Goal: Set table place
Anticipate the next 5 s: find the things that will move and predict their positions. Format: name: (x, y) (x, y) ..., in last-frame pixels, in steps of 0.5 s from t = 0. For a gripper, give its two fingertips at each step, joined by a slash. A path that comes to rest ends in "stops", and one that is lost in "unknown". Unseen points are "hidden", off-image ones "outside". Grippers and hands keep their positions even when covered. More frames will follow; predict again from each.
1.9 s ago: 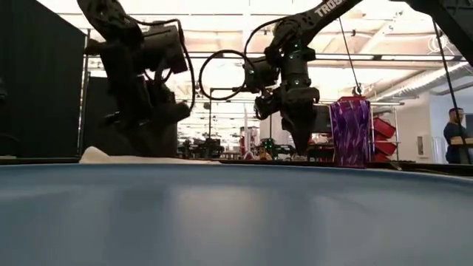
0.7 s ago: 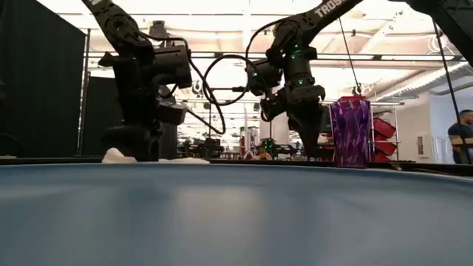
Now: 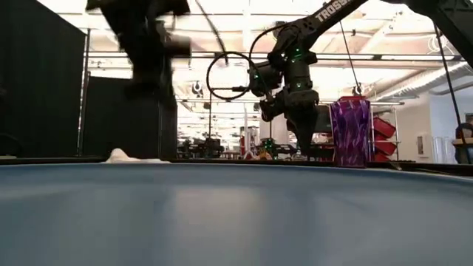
white cloth napkin: (133, 157) (133, 157) (133, 157) (133, 157) (133, 157) (133, 157) (133, 157) (130, 158) (127, 160) (65, 161) (33, 161)
left gripper: (168, 112)/(173, 110) (170, 95)/(174, 93) (174, 95)/(178, 94) (175, 96)/(180, 95) (169, 102)/(174, 100) (160, 110)/(165, 108) (151, 117)/(156, 116) (137, 140)/(143, 139) (124, 163)/(131, 162) (59, 163)/(72, 162) outside
right gripper: (304, 156)/(307, 156) (304, 156)/(308, 156) (308, 156)/(312, 156) (308, 156)/(311, 156) (306, 156)/(309, 156) (306, 156)/(310, 156) (307, 157)/(310, 157) (309, 157)/(313, 157) (312, 157)/(316, 157) stops

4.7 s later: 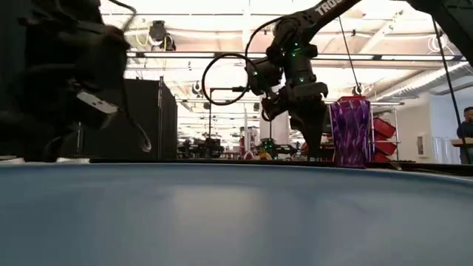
white cloth napkin: (41, 161) (28, 162) (15, 162) (10, 163) (15, 163) (15, 163) (15, 163) (15, 163) (16, 162) (20, 158) (16, 159)
left gripper: (33, 163)/(48, 162) outside outside outside outside outside (0, 159)/(4, 156) (0, 162)/(7, 159) (1, 163)/(11, 161) (3, 158)/(14, 157) (2, 159)/(13, 158)

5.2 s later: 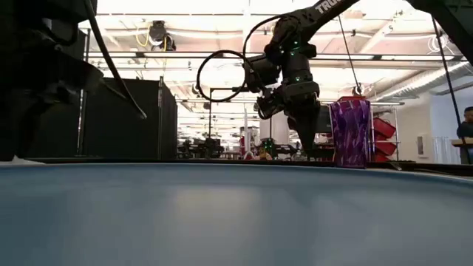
purple plastic cup: (351, 134) (351, 134) (351, 134) (351, 134) (351, 134) (351, 134) (351, 134) (350, 134) (346, 135) (343, 135) (341, 136)
left gripper: (0, 161)/(12, 160) (7, 117)/(43, 115) (100, 72)/(112, 77) (107, 6)/(113, 7) (130, 17)/(138, 13) (134, 26)/(143, 22) (137, 28)/(143, 25) (140, 32)/(144, 29) (145, 43)/(149, 40) (149, 57)/(154, 55) (153, 69)/(157, 67)
right gripper: (307, 157)/(310, 157) (307, 156)/(310, 156) (279, 98)/(283, 98) (302, 34)/(305, 35) (362, 109)/(366, 109) (400, 135)/(412, 132) (399, 132)/(413, 130) (394, 129)/(409, 128) (398, 141)/(415, 140) (406, 157)/(423, 157) (412, 170)/(429, 171)

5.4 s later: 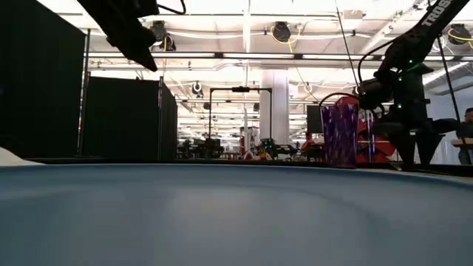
metal fork: (423, 171) (423, 171) (422, 171) (420, 167) (412, 147) (399, 119) (363, 65) (323, 30) (287, 34) (267, 43) (251, 42)
left gripper: (154, 72)/(157, 69) (154, 72)/(157, 70) (154, 72)/(157, 70) (154, 73)/(157, 71) (154, 75)/(158, 72) (157, 74)/(161, 72) (169, 64)/(173, 63) (191, 42)/(197, 38) (225, 23)/(233, 14) (235, 38)/(245, 31) (236, 37)/(247, 30)
right gripper: (409, 170)/(425, 171) (414, 170)/(432, 171) (417, 171)/(428, 172) (417, 168)/(422, 168) (408, 147)/(413, 147) (394, 119)/(398, 119) (358, 62)/(361, 64) (319, 24)/(321, 29) (284, 33)/(285, 37) (263, 48)/(265, 52) (248, 46)/(250, 50)

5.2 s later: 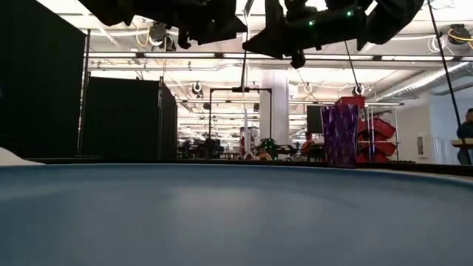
metal fork: (245, 42) (245, 42) (245, 42) (243, 39) (235, 32) (187, 14) (89, 18) (14, 30) (30, 74) (17, 110) (9, 134)
left gripper: (236, 37)/(248, 30) (241, 38)/(249, 33) (245, 40)/(251, 36) (245, 41)/(249, 38) (237, 37)/(240, 34) (210, 18)/(214, 15) outside outside outside outside outside
right gripper: (242, 45)/(244, 49) (241, 45)/(243, 49) (240, 46)/(243, 49) (242, 45)/(246, 50) (250, 45)/(256, 52) (270, 56)/(279, 61) (272, 60)/(280, 65) (273, 64)/(281, 69) (273, 69)/(281, 76) (279, 68)/(286, 78) (279, 66)/(286, 76)

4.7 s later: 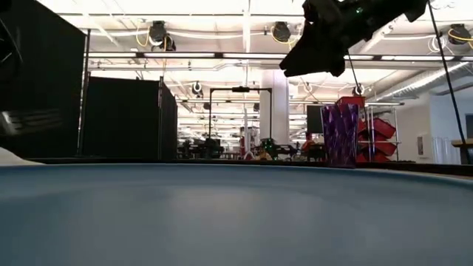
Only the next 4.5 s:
white cloth napkin: (10, 158) (10, 160) (8, 159) (5, 159) (4, 159) (4, 159) (4, 159) (9, 160) (21, 154) (21, 153)
metal fork: (11, 123) (7, 142) hidden hidden hidden hidden hidden hidden hidden hidden

